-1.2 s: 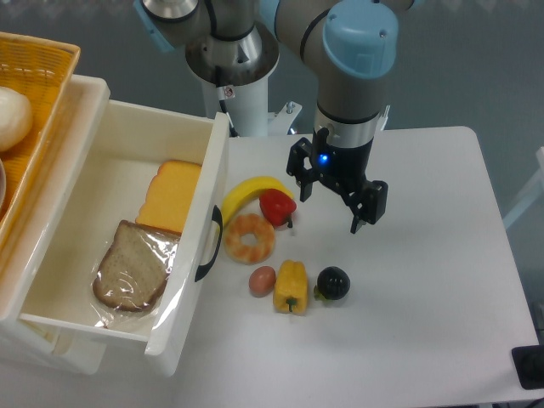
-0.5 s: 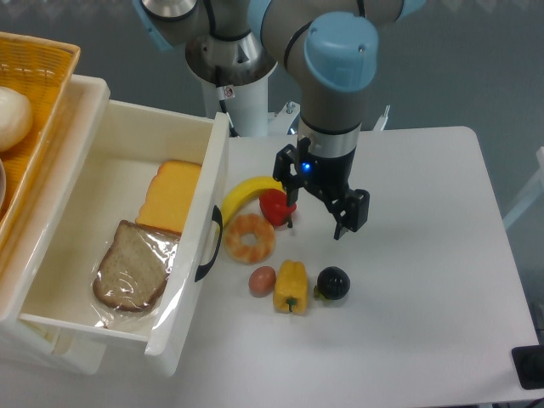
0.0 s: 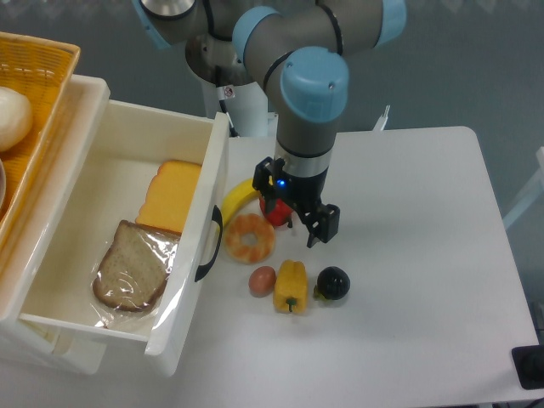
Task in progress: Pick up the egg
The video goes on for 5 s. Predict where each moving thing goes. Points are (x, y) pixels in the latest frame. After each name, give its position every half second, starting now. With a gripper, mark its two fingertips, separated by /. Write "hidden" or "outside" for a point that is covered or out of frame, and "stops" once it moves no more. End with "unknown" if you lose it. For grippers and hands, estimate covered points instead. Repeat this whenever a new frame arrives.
yellow bell pepper: (291, 287) (291, 287) (291, 287) (291, 287) (291, 287) (292, 288) (303, 291) (314, 293) stops
dark round mangosteen: (332, 284) (332, 284) (332, 284) (332, 284) (332, 284) (332, 284) (339, 285) (348, 286) stops
gripper: (310, 242)/(271, 211) (305, 252)/(268, 220) (304, 264)/(275, 227) (281, 268)/(259, 229) (274, 269)/(253, 230) (268, 273)/(248, 233) (283, 279)/(261, 240) (296, 281)/(268, 245) (279, 285)/(250, 250) (279, 294)/(251, 259) (275, 295)/(248, 261)

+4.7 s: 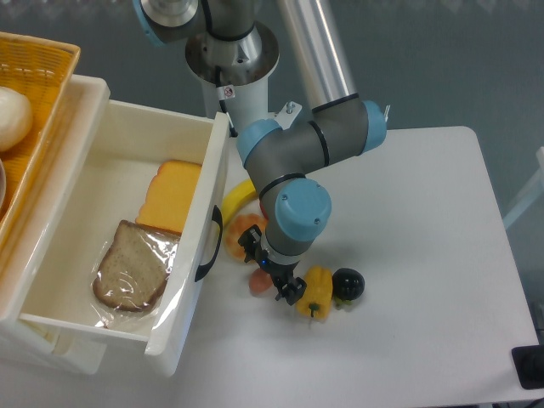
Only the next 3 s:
brown egg: (263, 280) (263, 280) (263, 280) (261, 280) (264, 280) (276, 274) (296, 244)
gripper: (280, 294)/(252, 259) (273, 294)/(247, 259) (273, 293)/(246, 258) (270, 291)/(249, 263) (263, 281)/(260, 277) (276, 284)/(273, 279) (299, 249)/(297, 244)

